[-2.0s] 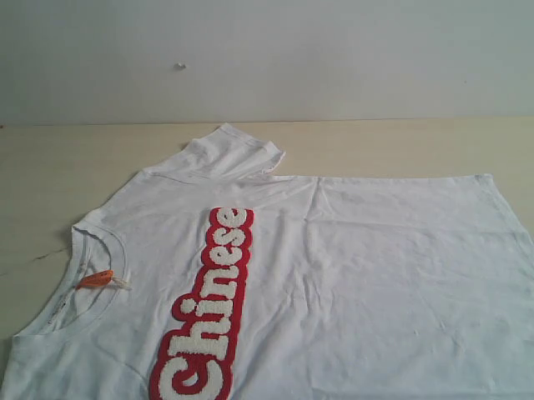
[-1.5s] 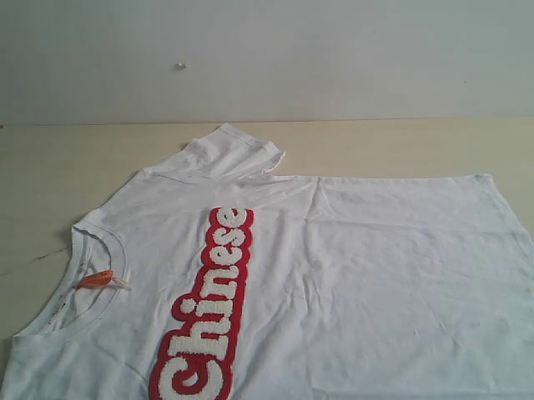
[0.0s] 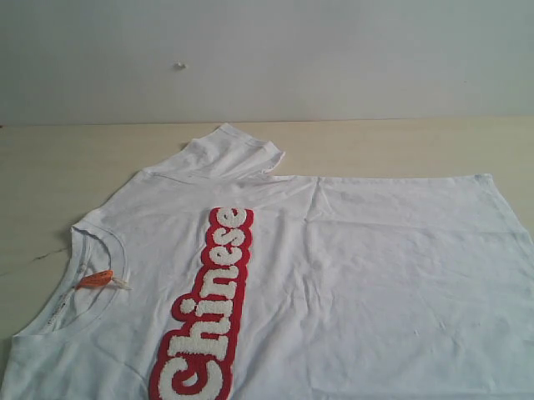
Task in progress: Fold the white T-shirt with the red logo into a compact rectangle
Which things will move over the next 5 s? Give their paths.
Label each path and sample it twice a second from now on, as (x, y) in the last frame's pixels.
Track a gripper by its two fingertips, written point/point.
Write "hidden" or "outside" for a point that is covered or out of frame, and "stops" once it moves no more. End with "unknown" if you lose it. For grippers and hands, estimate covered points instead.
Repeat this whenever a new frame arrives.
robot's left gripper: outside outside outside (73, 214)/(73, 214) (71, 263)/(71, 264) (76, 285)/(76, 285) (101, 256)/(85, 310) (106, 246)/(86, 321) (118, 226)/(93, 293) (121, 252)/(92, 315) (121, 252)/(93, 315)
robot's right gripper: outside outside outside outside (512, 249)/(512, 249) (507, 254)/(507, 254) (503, 279)/(500, 212) (496, 273)/(496, 197) (531, 308)/(514, 234) outside/(514, 244) outside/(516, 266)

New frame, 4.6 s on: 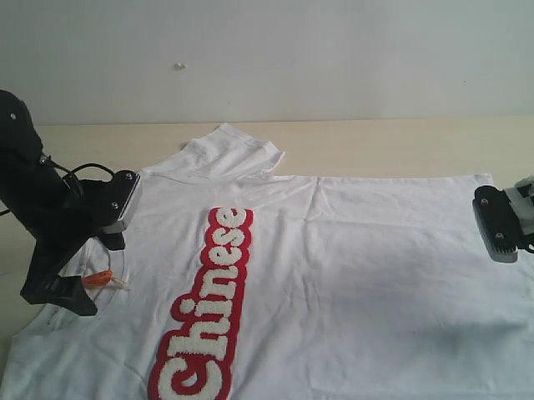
white T-shirt with red logo: (271, 283) (271, 283) (277, 285) (280, 285) (277, 275) (262, 237) (246, 199) (232, 165) (228, 182) (241, 267) (253, 315)
robot's left gripper: (121, 252)/(92, 315) (121, 252)/(93, 315) (123, 259)/(95, 321) (123, 285)/(116, 304) (106, 253)/(105, 257) (79, 186)/(78, 190) (34, 145)/(33, 149) outside outside outside outside
robot's right gripper: outside/(516, 250) outside/(515, 270) (529, 308)/(524, 297) (526, 303)/(525, 300) outside outside outside outside outside outside outside

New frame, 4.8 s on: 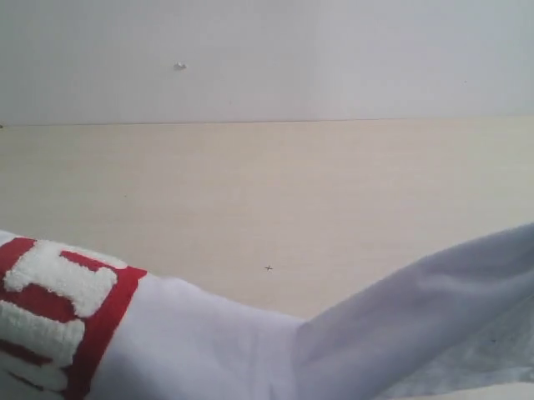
white T-shirt with red logo: (255, 332) (250, 289) (242, 269) (233, 255) (228, 252) stops
robot's left gripper: outside outside (32, 193)/(34, 197) (61, 179)/(63, 182) (47, 153)/(73, 181) (21, 200)/(47, 204) (43, 235)/(43, 235) (66, 293)/(68, 292) (35, 331)/(69, 322) (1, 342)/(48, 330) (34, 352)/(67, 339)
robot's right gripper: outside outside (494, 211)/(495, 209) (461, 193)/(465, 185) (450, 218)/(470, 176) (456, 179)/(474, 169) (403, 233)/(403, 233) (397, 275)/(397, 275) (397, 276)/(398, 276) (394, 278)/(394, 277) (392, 277)/(392, 277)

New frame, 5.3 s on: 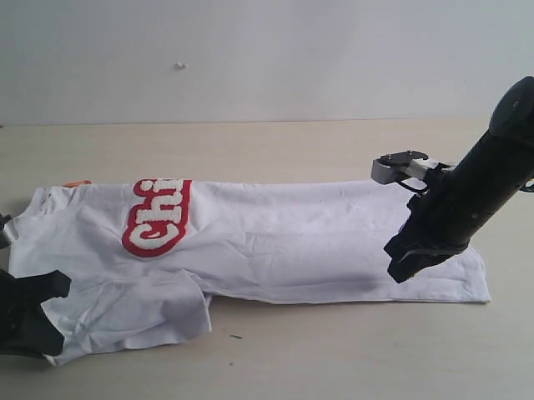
white T-shirt with red logo: (234, 252) (241, 251) (244, 244) (245, 242) (246, 242) (247, 238) (249, 232) stops
robot's left gripper: (56, 350)/(60, 348) (88, 283)/(90, 280) (108, 237)/(111, 232) (96, 277)/(117, 252) (124, 281)/(139, 261) (147, 234)/(148, 231) (143, 198)/(148, 167) (147, 183)/(153, 149) (151, 181)/(160, 152) (138, 229)/(139, 228) (136, 234)/(155, 221)

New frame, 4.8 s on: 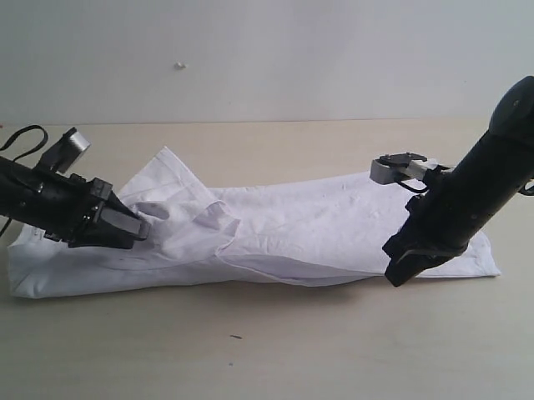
white T-shirt with red logo: (246, 231) (246, 231) (246, 232) (247, 233) (246, 231) (246, 231) (246, 231) (251, 238) (257, 246) (263, 255) (263, 255)
robot's left gripper: (135, 242)/(151, 232) (156, 235)/(174, 222) (172, 187)/(173, 186) (140, 196)/(164, 176) (166, 176)/(183, 154) (167, 216)/(179, 206) (135, 269)/(154, 262) (128, 260)/(148, 254) (108, 226)/(127, 217) (23, 209)/(53, 183) (11, 226)/(45, 202)
robot's right gripper: (390, 281)/(390, 281) (386, 281)/(387, 281) (386, 281)/(386, 281) (386, 281)/(386, 281) (385, 280)/(385, 280) (382, 268)/(382, 267) (431, 250)/(431, 250) (434, 288)/(435, 288) (427, 302)/(427, 302) (406, 295)/(407, 294) (402, 295)/(402, 294)

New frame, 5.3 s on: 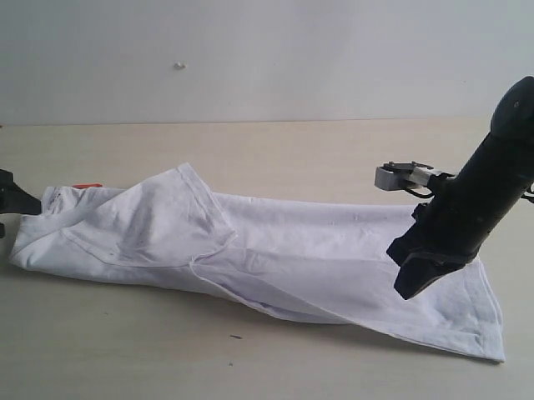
white T-shirt with red logo: (263, 255) (263, 255) (282, 255) (259, 263) (232, 253) (267, 250) (294, 258) (330, 274) (343, 280) stops
robot's left gripper: (7, 229)/(43, 206) (22, 236)/(54, 212) (88, 256)/(102, 244) (62, 262)/(65, 257) (34, 179)/(37, 174) (158, 148)/(162, 144) (264, 201)/(270, 200) (365, 249)/(375, 249) (368, 242)/(411, 238) (255, 280)/(273, 290) (231, 304)/(252, 317)
robot's right gripper: (400, 294)/(400, 294) (399, 294)/(400, 294) (398, 292)/(398, 292) (396, 290)/(396, 290) (394, 252)/(394, 252) (416, 207)/(417, 207) (424, 198)/(424, 198) (424, 198)/(424, 198) (424, 200)/(425, 200) (415, 228)/(415, 228) (411, 278)/(411, 278)

